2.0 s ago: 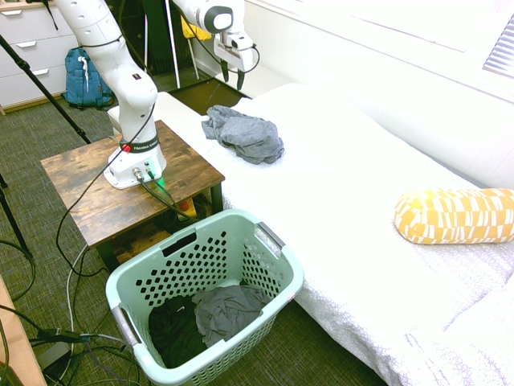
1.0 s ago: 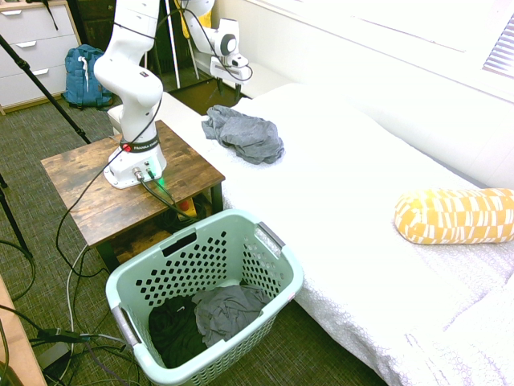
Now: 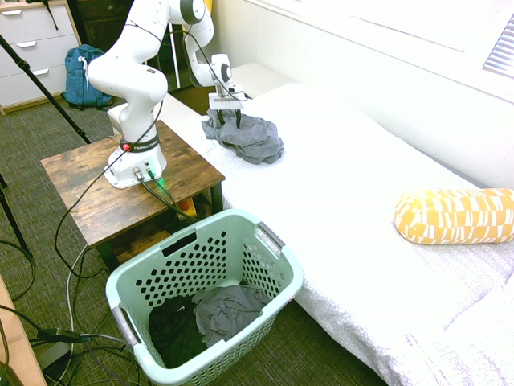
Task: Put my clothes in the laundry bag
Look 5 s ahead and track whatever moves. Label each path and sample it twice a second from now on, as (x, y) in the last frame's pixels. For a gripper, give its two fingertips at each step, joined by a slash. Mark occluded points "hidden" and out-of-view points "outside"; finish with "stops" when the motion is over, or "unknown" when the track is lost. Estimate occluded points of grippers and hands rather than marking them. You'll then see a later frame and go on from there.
gray shirt: (245, 135) (245, 136) (245, 136) (245, 136) (245, 137) (246, 137) (246, 138) (241, 144) (247, 155) (212, 161) (208, 205)
robot gripper: (222, 125)/(239, 128) (230, 130)/(246, 129) (233, 131)/(248, 130) (237, 133)/(246, 134) (241, 137)/(246, 138) (245, 137)/(249, 138) (244, 137)/(248, 138) (242, 116)/(246, 118) (246, 111)/(250, 114) (216, 111)/(220, 115) (202, 155)/(204, 159)

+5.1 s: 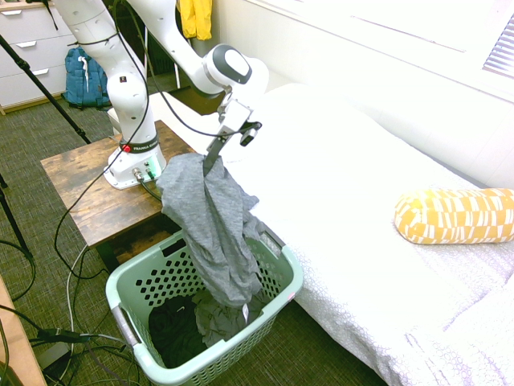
gray shirt: (214, 222) (213, 255) (222, 292) (222, 292) (222, 292) (222, 292) (222, 293) (221, 294) (222, 294) (223, 291) (216, 302)
robot gripper: (202, 172)/(204, 177) (213, 202)/(217, 209) (247, 179)/(254, 178) (229, 185)/(240, 189) (237, 199)/(247, 206) (238, 204)/(248, 212) (240, 204)/(248, 210) (238, 206)/(243, 209) (235, 207)/(238, 208) (230, 206)/(233, 207) (216, 232)/(221, 232)

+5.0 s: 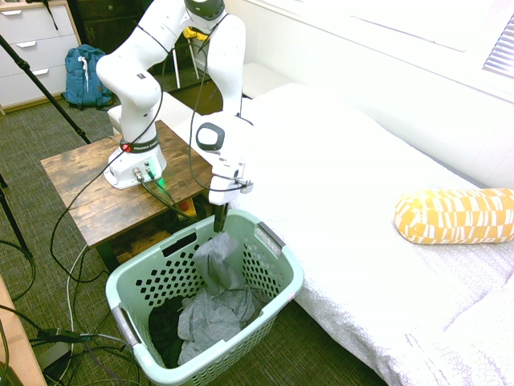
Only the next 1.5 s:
gray shirt: (216, 302) (218, 313) stops
robot gripper: (216, 232)/(221, 232) (259, 197)/(265, 195) (288, 121)/(294, 124) (271, 87)/(281, 90)

